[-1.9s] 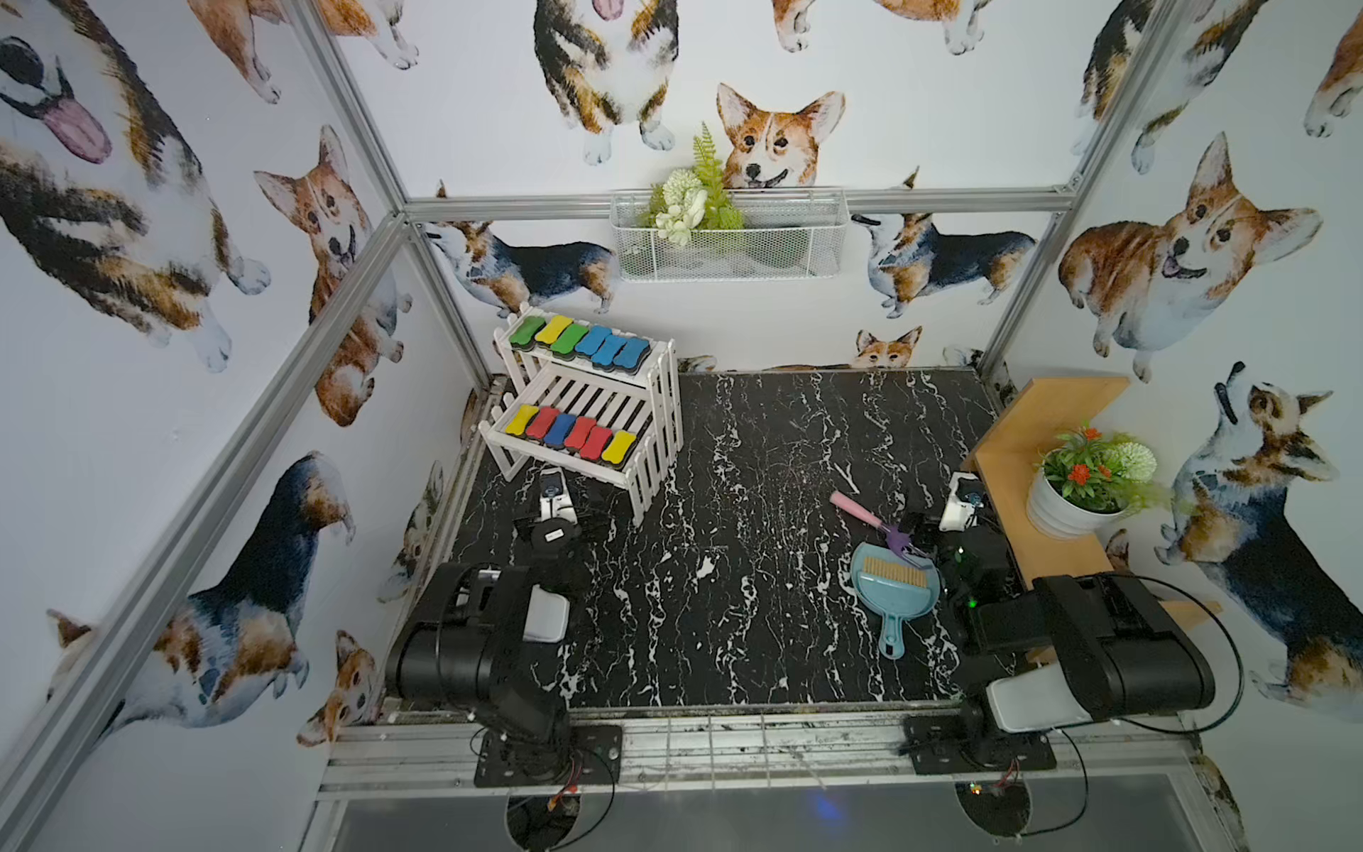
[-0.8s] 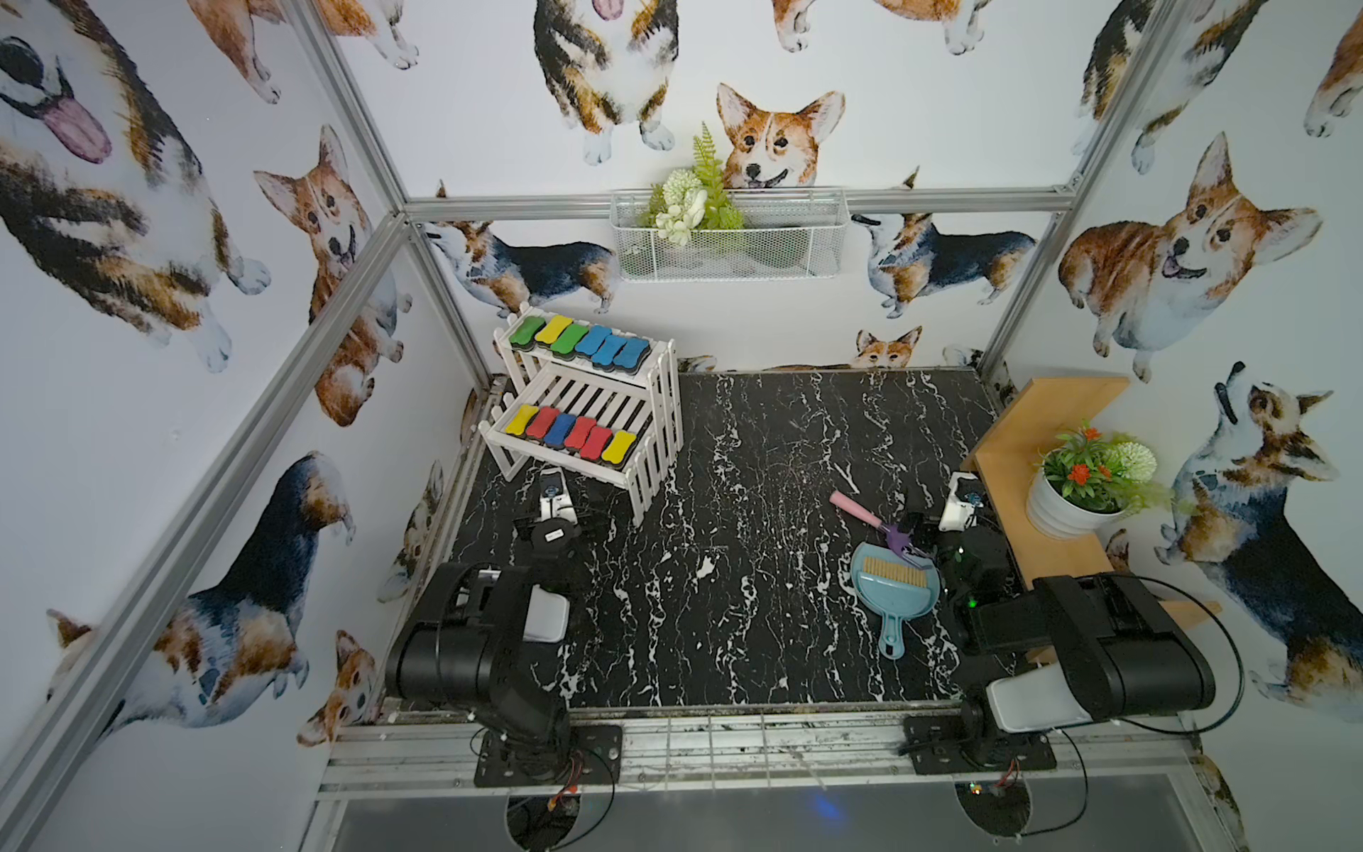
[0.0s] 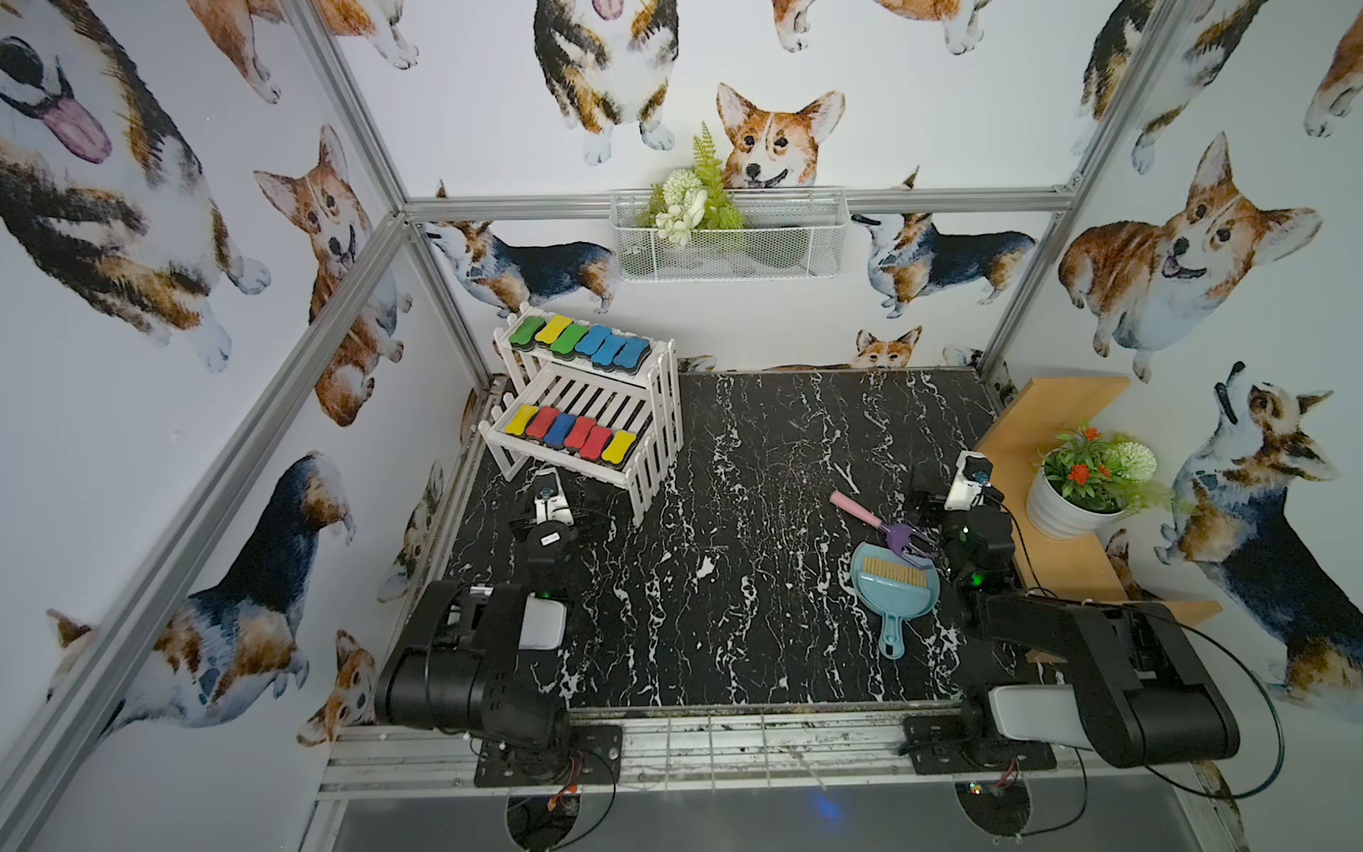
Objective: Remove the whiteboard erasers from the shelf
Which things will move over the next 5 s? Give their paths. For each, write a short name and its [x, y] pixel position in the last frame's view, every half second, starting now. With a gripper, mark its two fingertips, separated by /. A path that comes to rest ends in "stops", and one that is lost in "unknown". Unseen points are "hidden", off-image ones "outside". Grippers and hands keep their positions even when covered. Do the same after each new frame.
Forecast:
left gripper: [518, 524]/[590, 522] [507, 511]/[571, 498] [524, 468]/[556, 488] [521, 432]/[553, 454] [536, 432]/[567, 457] [551, 432]/[581, 459] [554, 437]/[583, 465] stops
right gripper: [909, 498]/[971, 494] [903, 481]/[958, 473] [892, 470]/[923, 449] [869, 481]/[885, 453] [806, 478]/[819, 451] [743, 476]/[753, 448] [691, 472]/[701, 445] [645, 467]/[658, 441] [635, 460]/[646, 441] stops

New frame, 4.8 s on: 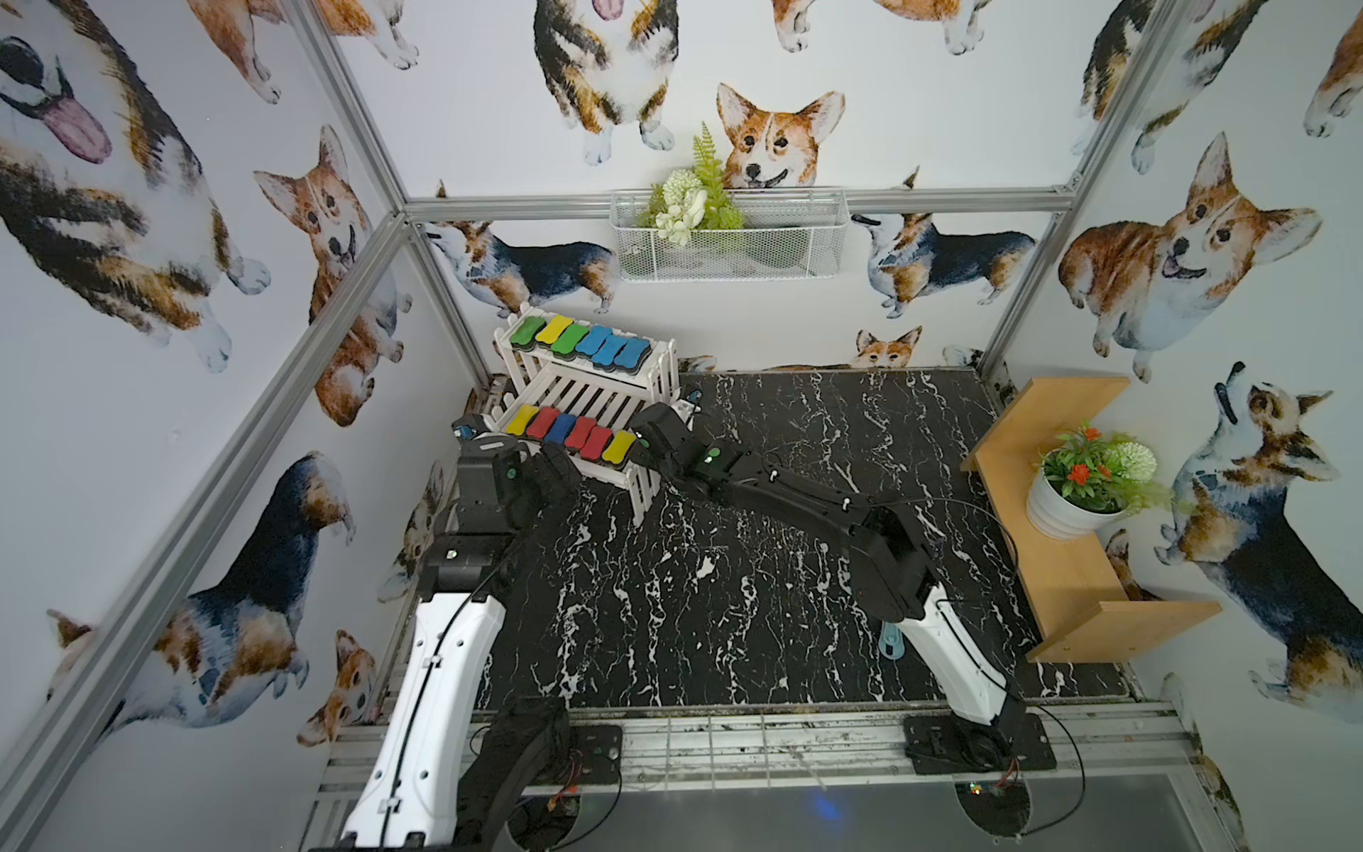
white slatted shelf: [588, 409] [593, 413] [598, 417] [650, 421] [692, 423] [716, 423] stops
blue eraser: [630, 354] [642, 356] [654, 358] [709, 359] [753, 358] [777, 358] stops
blue eraser: [609, 349] [620, 355] [630, 360] [686, 363] [730, 363] [753, 362] [762, 364] stops
blue eraser: [592, 341] [601, 347] [609, 354] [664, 357] [706, 357] [730, 357] stops
left gripper: [558, 445]/[581, 473] [557, 444]/[580, 473] [556, 443]/[579, 473] [559, 441]/[582, 471] [562, 441]/[584, 471] [567, 441]/[588, 471] [591, 444]/[609, 474] [639, 452]/[649, 485] [652, 458]/[659, 492] stops
right gripper: [635, 456]/[643, 443] [652, 456]/[658, 443] [669, 456]/[673, 443] [723, 457]/[725, 444] [768, 455]/[769, 443] [794, 453]/[794, 439] [808, 444]/[809, 421] [805, 398]/[809, 363] [779, 354]/[782, 325] [777, 368]/[779, 339] [779, 373]/[779, 343]

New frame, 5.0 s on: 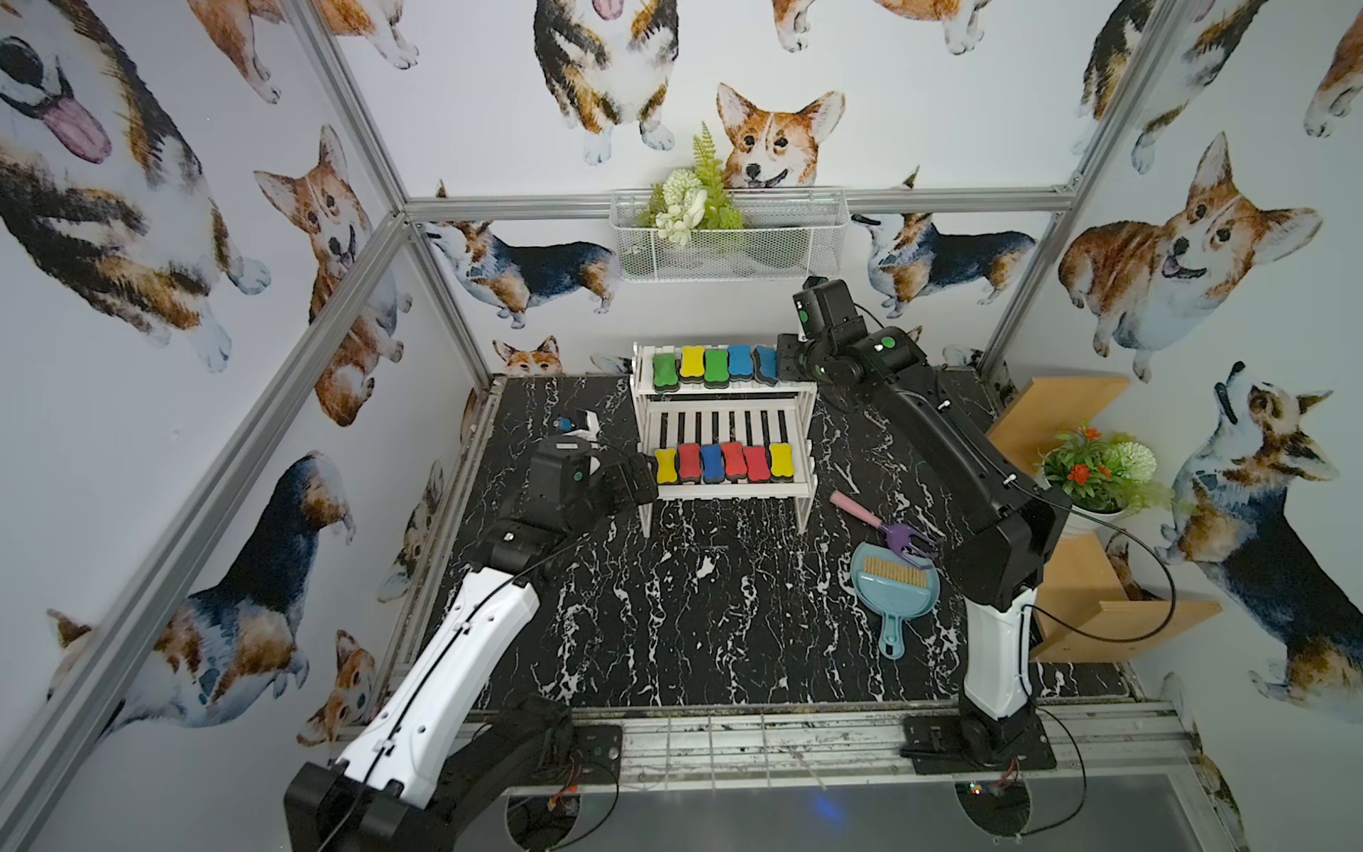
blue eraser: [786, 362] hidden hidden hidden hidden hidden [820, 518] hidden hidden hidden [792, 567]
right gripper: [779, 373]/[779, 343] [779, 373]/[779, 343] [779, 373]/[779, 344] [777, 373]/[777, 345] [777, 373]/[777, 345] [788, 382]/[785, 351] [820, 536]/[814, 508] [805, 564]/[800, 538] [791, 579]/[786, 550] [781, 538]/[778, 505] [772, 494]/[770, 458]

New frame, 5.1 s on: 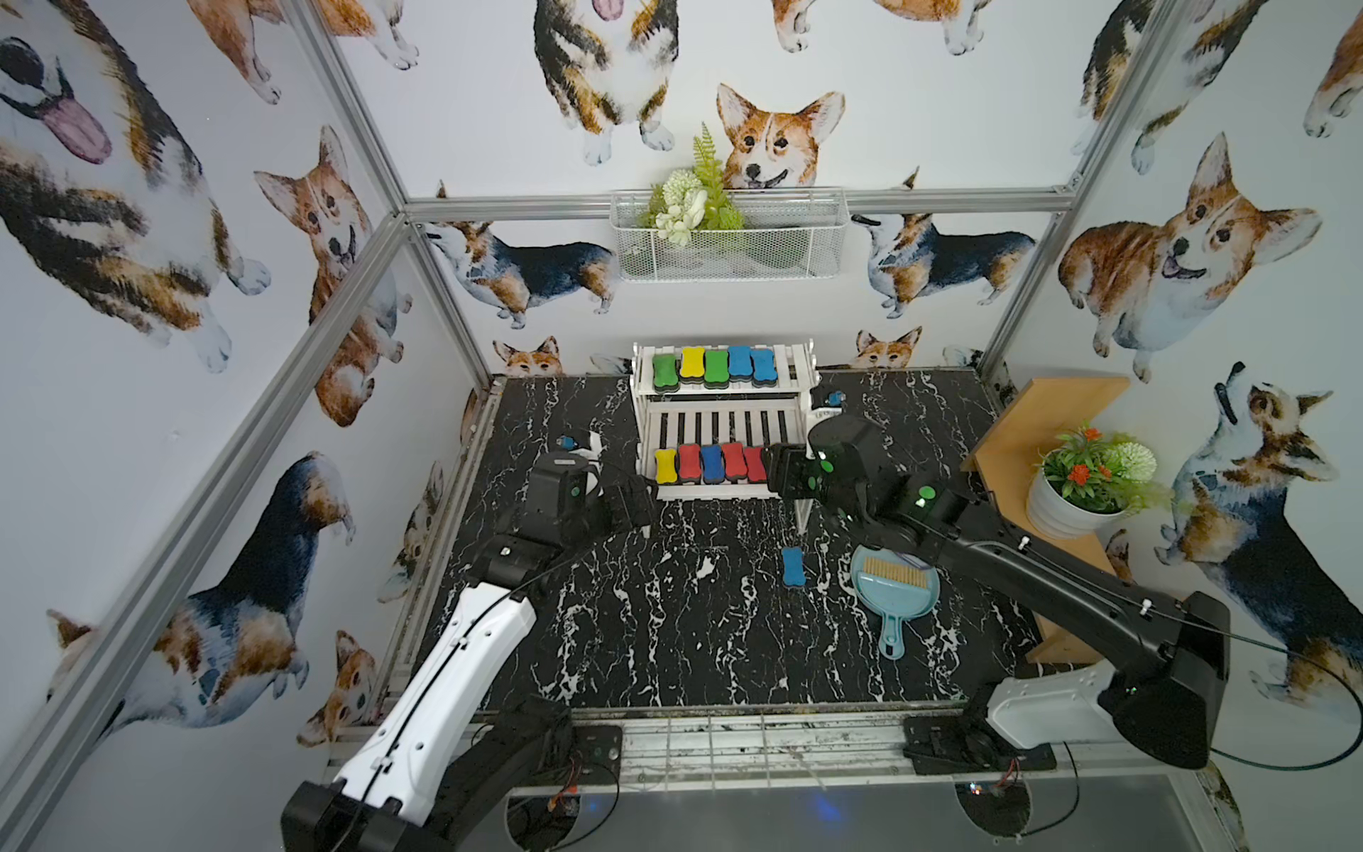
blue eraser: [765, 364] [765, 364] [765, 364] [765, 364] hidden hidden hidden hidden hidden hidden [794, 449]
right gripper: [771, 488]/[769, 452] [766, 432]/[765, 396] [760, 377]/[760, 341] [765, 375]/[765, 345] [765, 373]/[765, 343] [763, 375]/[763, 345] [763, 376]/[763, 346] [762, 377]/[762, 348] [762, 379]/[761, 349] [778, 424]/[774, 395] [783, 524]/[777, 499]

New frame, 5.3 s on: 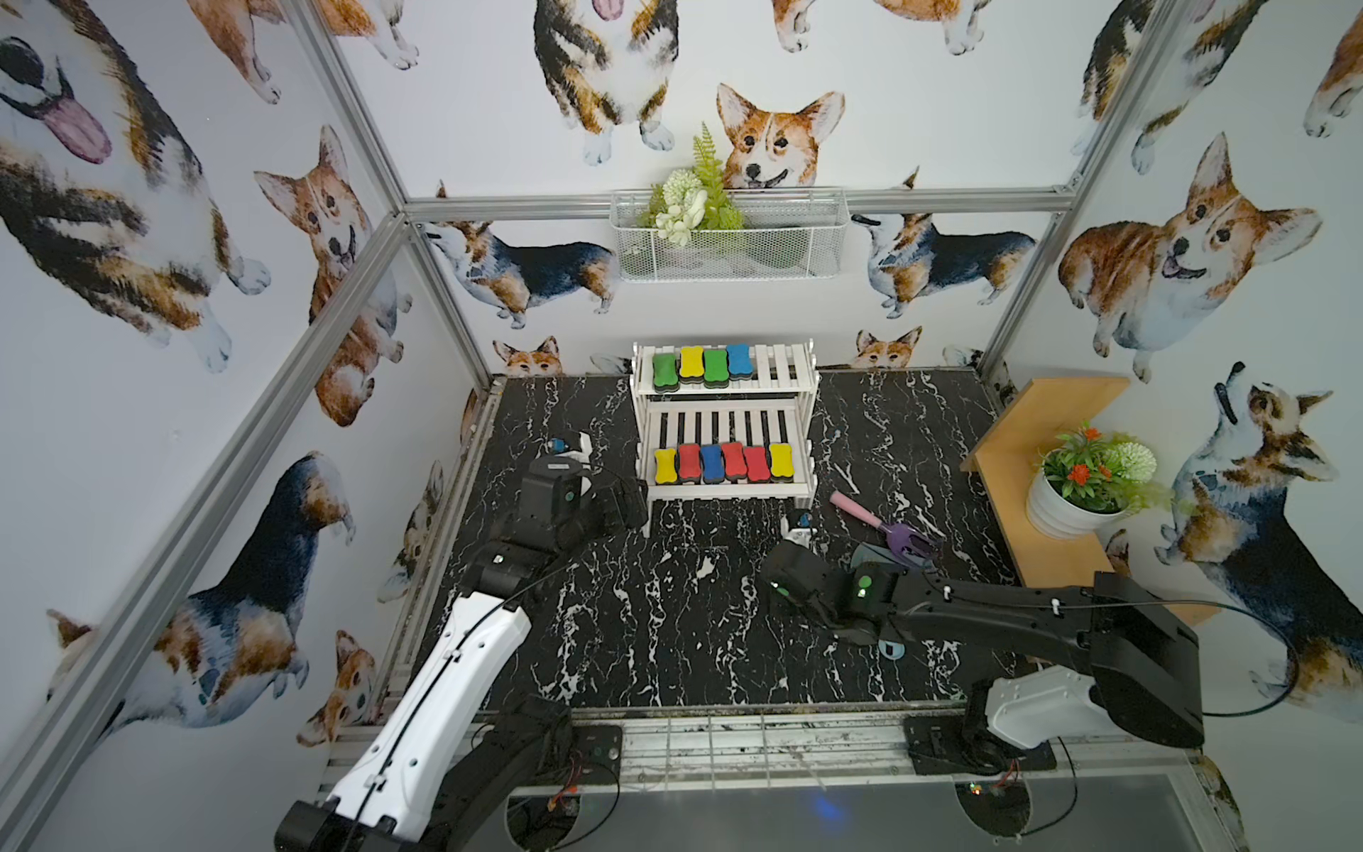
right gripper: [769, 588]/[762, 564] [760, 584]/[752, 556] [756, 578]/[749, 547] [752, 573]/[745, 539] [749, 501]/[745, 468] [746, 430]/[744, 397] [746, 373]/[746, 342] [758, 377]/[758, 347] [739, 375]/[739, 345] [740, 378]/[740, 348] [750, 388]/[747, 358]

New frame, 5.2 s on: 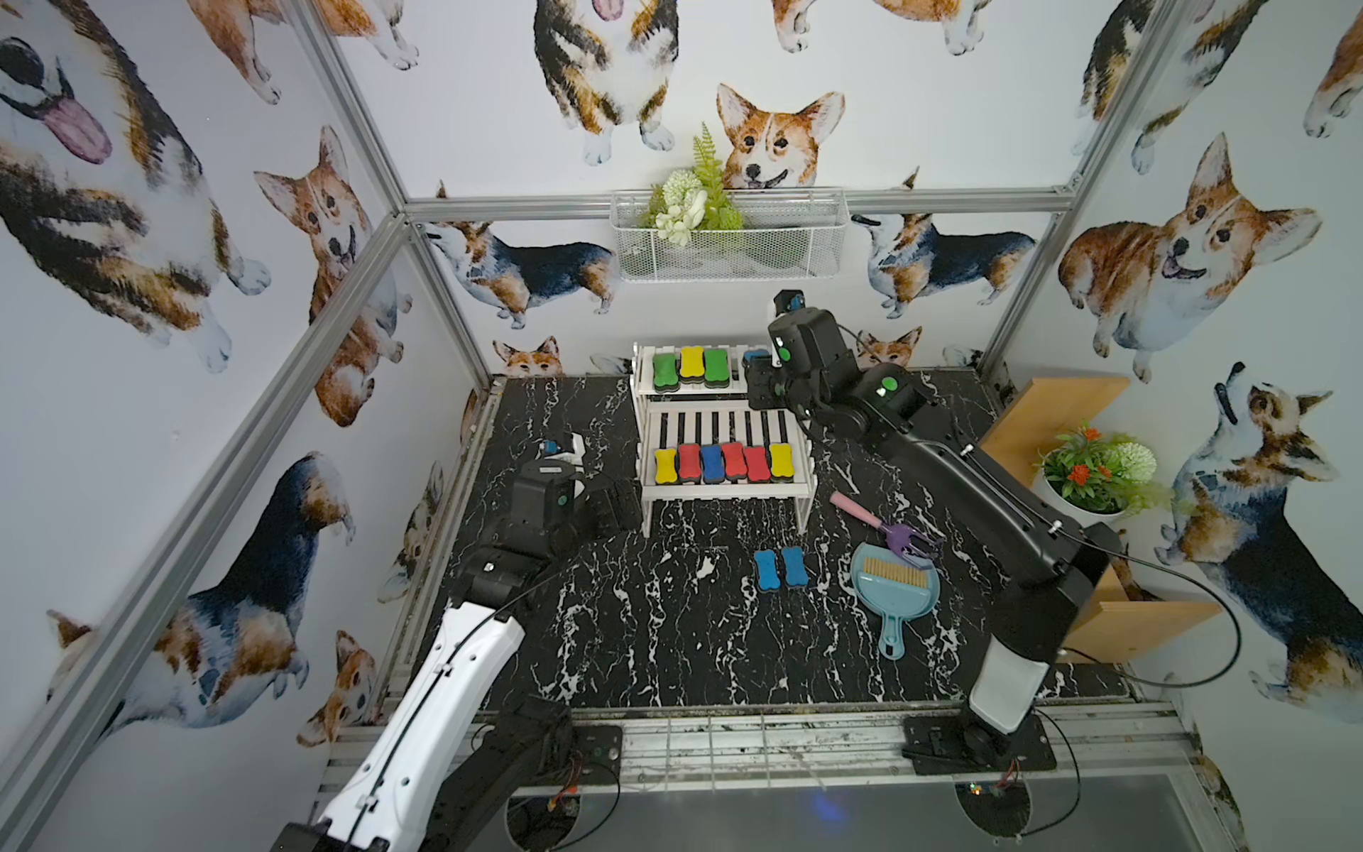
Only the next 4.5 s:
blue eraser: [756, 360] [750, 535] hidden hidden hidden [733, 569] stops
right gripper: [754, 392]/[750, 362] [758, 560]/[752, 532] [730, 581]/[724, 554] [730, 583]/[723, 554] [724, 579]/[716, 546] [721, 515]/[716, 480] [722, 423]/[720, 388] [722, 371]/[720, 337] stops

